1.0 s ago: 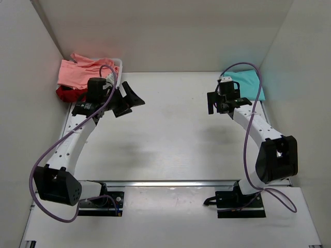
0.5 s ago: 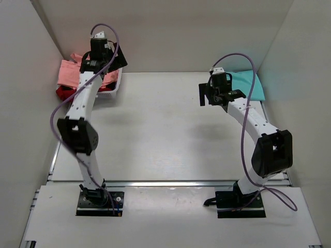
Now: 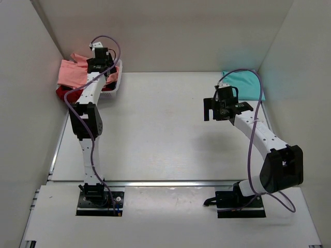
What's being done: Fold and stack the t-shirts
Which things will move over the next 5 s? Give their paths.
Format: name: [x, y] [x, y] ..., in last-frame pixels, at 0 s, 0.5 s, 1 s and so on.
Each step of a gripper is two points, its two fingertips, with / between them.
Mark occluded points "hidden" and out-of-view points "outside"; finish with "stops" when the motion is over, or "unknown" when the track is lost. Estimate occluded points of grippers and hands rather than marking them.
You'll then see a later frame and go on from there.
pink t-shirt: [86, 72] [86, 72] [86, 72] [86, 72] [86, 72] [87, 71] [102, 65] [159, 73] [168, 137] stops
robot's left gripper: [97, 74]/[110, 70] [87, 72]/[99, 67] [98, 79]/[99, 79] [89, 63]/[96, 59] [91, 77]/[99, 72] [98, 74]/[98, 74] [97, 36]/[97, 36] [126, 34]/[126, 34] [140, 119]/[143, 116] [146, 144]/[152, 142] [147, 165]/[155, 164]
robot's right gripper: [207, 117]/[227, 116] [208, 119]/[227, 119] [212, 113]/[231, 114] [224, 113]/[243, 116] [225, 114]/[244, 118] [228, 117]/[248, 122] [230, 115]/[250, 121] [223, 117]/[243, 121] [201, 123]/[218, 123] [192, 135]/[205, 133] [207, 139]/[221, 139]

